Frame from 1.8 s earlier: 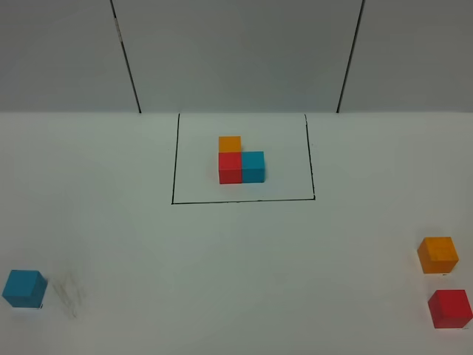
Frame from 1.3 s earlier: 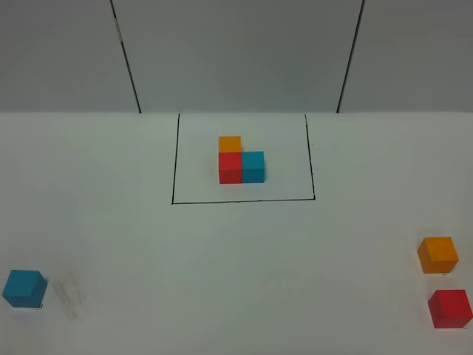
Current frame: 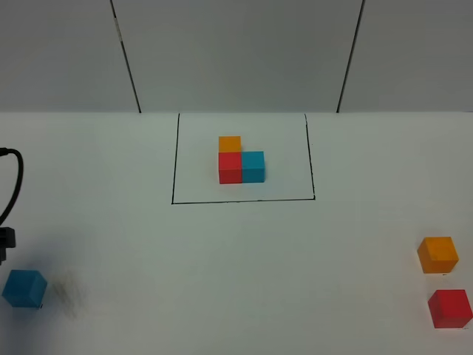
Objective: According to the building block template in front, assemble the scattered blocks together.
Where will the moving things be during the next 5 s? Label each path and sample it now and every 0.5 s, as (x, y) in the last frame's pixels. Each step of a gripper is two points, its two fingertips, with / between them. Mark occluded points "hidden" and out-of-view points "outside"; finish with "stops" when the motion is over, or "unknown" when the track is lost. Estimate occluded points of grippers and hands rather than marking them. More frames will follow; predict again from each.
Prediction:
blue cube: (25, 288) (25, 288) (25, 288) (26, 289) (49, 257) (148, 216) (289, 231) (299, 281) (303, 282) (303, 284) (303, 286)
left gripper: (2, 263)/(0, 269) (26, 280)/(0, 290) (37, 286)/(0, 298) (44, 292)/(5, 299) (64, 258)/(35, 267) (156, 209)/(140, 227) (291, 223)/(288, 245) (299, 273)/(300, 294) (303, 275)/(304, 295) (303, 277)/(304, 298) (302, 280)/(303, 300)

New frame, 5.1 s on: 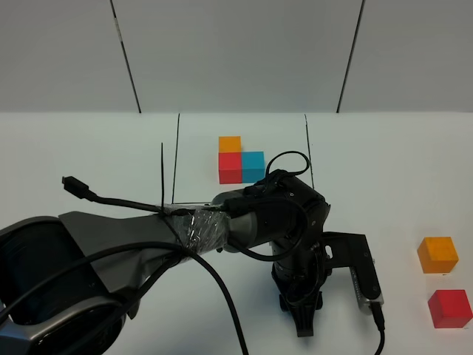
left gripper: (302, 280)/(302, 301) (303, 274)/(304, 305) (303, 269)/(306, 306) (273, 197)/(259, 225) (244, 127)/(212, 143) outside outside outside outside outside outside

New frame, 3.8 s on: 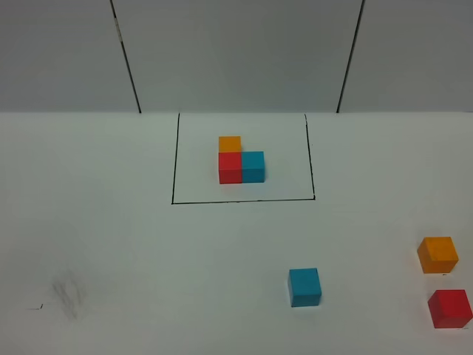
right gripper: outside outside outside outside outside outside outside (472, 277)/(472, 281) (445, 285)/(472, 290) (436, 294)/(472, 297) (429, 302)/(472, 304)

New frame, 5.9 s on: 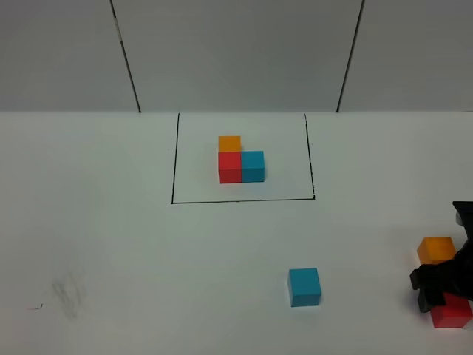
red cube: (450, 308) (454, 313) (458, 317) (403, 273) (343, 240) (282, 243) (270, 250) (267, 260) (265, 271) (263, 280) (268, 284)
right gripper: (423, 311)/(472, 313) (432, 315)/(472, 315) (441, 319)/(472, 318) (400, 269)/(406, 284) (349, 231)/(339, 259) (284, 235)/(281, 261) (271, 242)/(270, 268) (269, 252)/(267, 278) (266, 263)/(264, 288) (265, 271)/(262, 296) (269, 275)/(268, 300)

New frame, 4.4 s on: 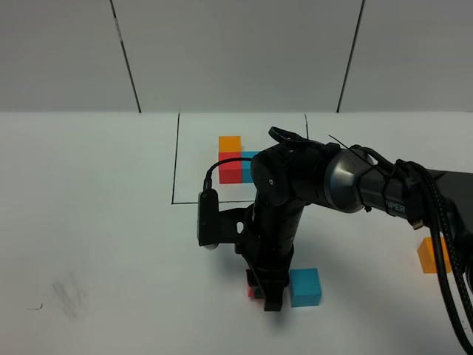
red cube: (262, 279) (267, 283) (272, 287) (276, 287) stops
right gripper: (264, 271)/(261, 296) (268, 275)/(267, 299) (273, 279)/(272, 302) (276, 279)/(276, 303) (276, 279)/(276, 302) (277, 270)/(275, 305) (323, 223)/(324, 256) (376, 202)/(391, 221) (402, 226)/(437, 234) (419, 246)/(471, 246) (408, 254)/(465, 253)

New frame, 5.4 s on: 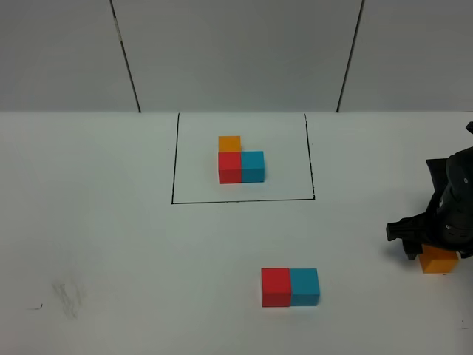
orange cube: (438, 255) (433, 252) (382, 202) (324, 181) (286, 198) (281, 213) (281, 217) (291, 215) (291, 225) (280, 240) (278, 249)
right gripper: (411, 259)/(464, 257) (418, 252)/(450, 250) (364, 201)/(401, 199) (306, 181)/(343, 176) (269, 198)/(303, 193) (264, 213)/(297, 210) (265, 217)/(298, 214) (274, 215)/(309, 210) (274, 226)/(309, 222) (263, 240)/(297, 238) (261, 248)/(295, 247)

